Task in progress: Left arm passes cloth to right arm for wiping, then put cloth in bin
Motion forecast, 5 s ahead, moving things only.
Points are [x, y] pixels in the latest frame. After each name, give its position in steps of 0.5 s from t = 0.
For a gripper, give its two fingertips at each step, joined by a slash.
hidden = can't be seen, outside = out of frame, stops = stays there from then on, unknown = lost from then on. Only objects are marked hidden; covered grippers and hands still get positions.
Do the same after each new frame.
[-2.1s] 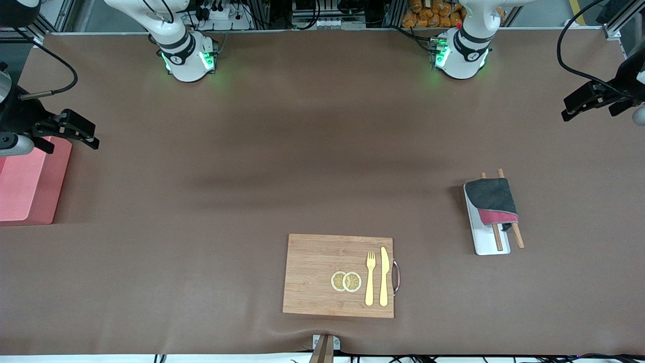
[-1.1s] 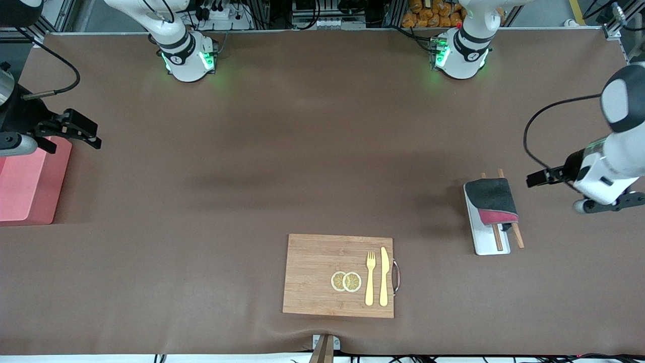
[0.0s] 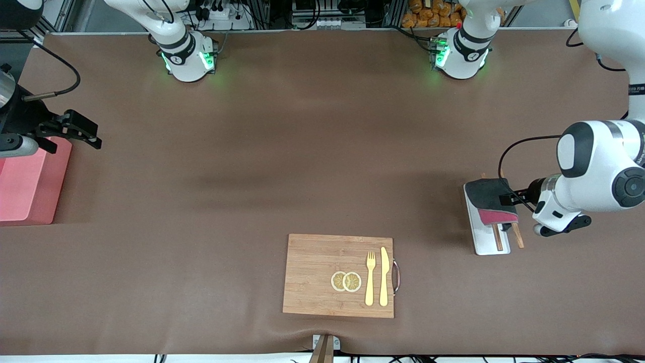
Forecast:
grey and pink cloth: [492, 201] [492, 201] [492, 201] [494, 202] [495, 204] [420, 194] [345, 185] [286, 179] [254, 178] stops
robot's left gripper: [502, 199]/[526, 192] [502, 201]/[520, 195] [505, 200]/[513, 197] [509, 200]/[510, 199] [493, 201]/[494, 201] [429, 190]/[430, 189] [345, 176]/[346, 176] [282, 175]/[283, 174] [253, 173]/[254, 172] [249, 175]/[249, 174] [248, 175]/[249, 175]
robot's right gripper: [58, 149]/[99, 145] [58, 149]/[99, 145] [58, 149]/[99, 145] [58, 149]/[99, 145] [57, 149]/[97, 145] [74, 137]/[112, 139] [138, 114]/[164, 129] [195, 135]/[211, 161] [225, 161]/[234, 193] [238, 157]/[247, 189] [257, 167]/[261, 178]

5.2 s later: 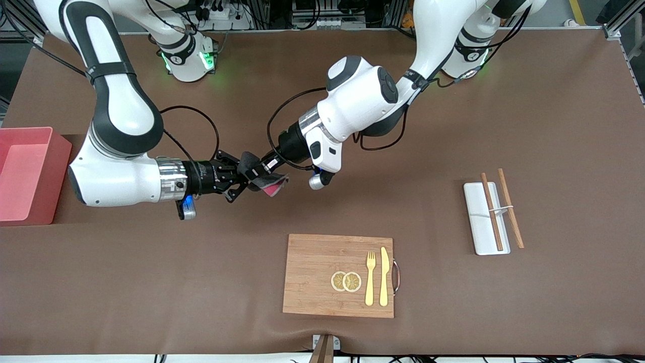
grey and pink cloth: [258, 174] [254, 177] [251, 207] [203, 215] [147, 219] [101, 222] [146, 226] [197, 222] [185, 217] [115, 207] [38, 190]
robot's left gripper: [248, 175]/[249, 175] [248, 183]/[257, 172] [338, 194]/[358, 172] [447, 190]/[476, 176] [536, 184]/[570, 177] [547, 172]/[585, 167] [541, 146]/[581, 140] stops
robot's right gripper: [259, 171]/[260, 174] [251, 179]/[252, 181] [238, 207]/[240, 208] [219, 218]/[221, 218] [145, 229]/[148, 229] [87, 229]/[90, 228] [137, 232]/[139, 231] [196, 226]/[198, 226] [208, 218]/[210, 219] [104, 214]/[107, 214] [16, 194]/[19, 193]

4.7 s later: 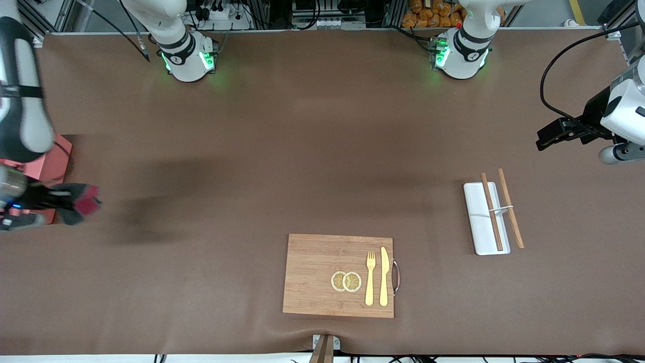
grey and pink cloth: [77, 202] [18, 184] [15, 189] [15, 195] stops
robot's right gripper: [70, 208]/[73, 207] [2, 190]/[5, 189] [2, 197]/[5, 196] [3, 200]/[18, 194] outside/[13, 194] outside/[24, 203] [48, 217]/[81, 208] [114, 198]/[147, 202] [117, 159]/[151, 167] [116, 139]/[148, 148] [118, 141]/[150, 150]

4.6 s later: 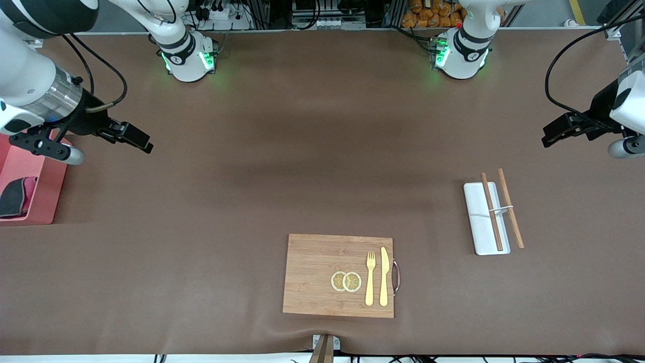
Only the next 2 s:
robot's right gripper: [117, 140]/[149, 149] [118, 141]/[150, 150] [78, 155]/[115, 157] [37, 143]/[76, 143] [35, 140]/[75, 141]

